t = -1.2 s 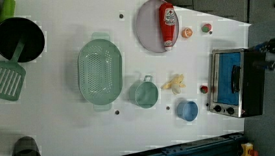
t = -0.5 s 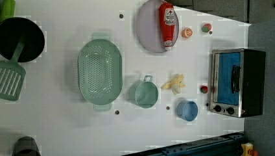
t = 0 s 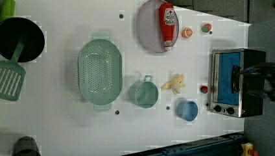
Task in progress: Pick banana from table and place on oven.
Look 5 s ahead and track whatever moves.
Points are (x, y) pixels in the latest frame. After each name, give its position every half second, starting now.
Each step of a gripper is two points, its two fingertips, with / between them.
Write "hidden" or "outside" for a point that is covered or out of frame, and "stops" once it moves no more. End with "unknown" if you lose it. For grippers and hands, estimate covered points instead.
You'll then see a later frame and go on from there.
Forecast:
peeled yellow toy banana: (174, 84) (174, 84) (174, 84) (175, 84) (178, 79) (181, 75) (211, 74) (255, 70) (273, 74) (271, 83) (261, 79)
black robot gripper: (240, 72)/(247, 92) (213, 69)/(221, 87) (187, 68)/(196, 83) (169, 82)/(179, 94) (171, 80)/(178, 89) (173, 79)/(177, 84) (201, 80)/(205, 85) (247, 72)/(251, 78) outside (262, 89)/(266, 94) (262, 80)/(268, 89)

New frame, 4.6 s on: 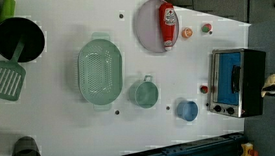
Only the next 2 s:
peeled yellow toy banana: (270, 85) (259, 77) stops
black robot gripper: (262, 89)/(266, 94) (262, 77)/(269, 87) (268, 77)/(274, 88) outside outside

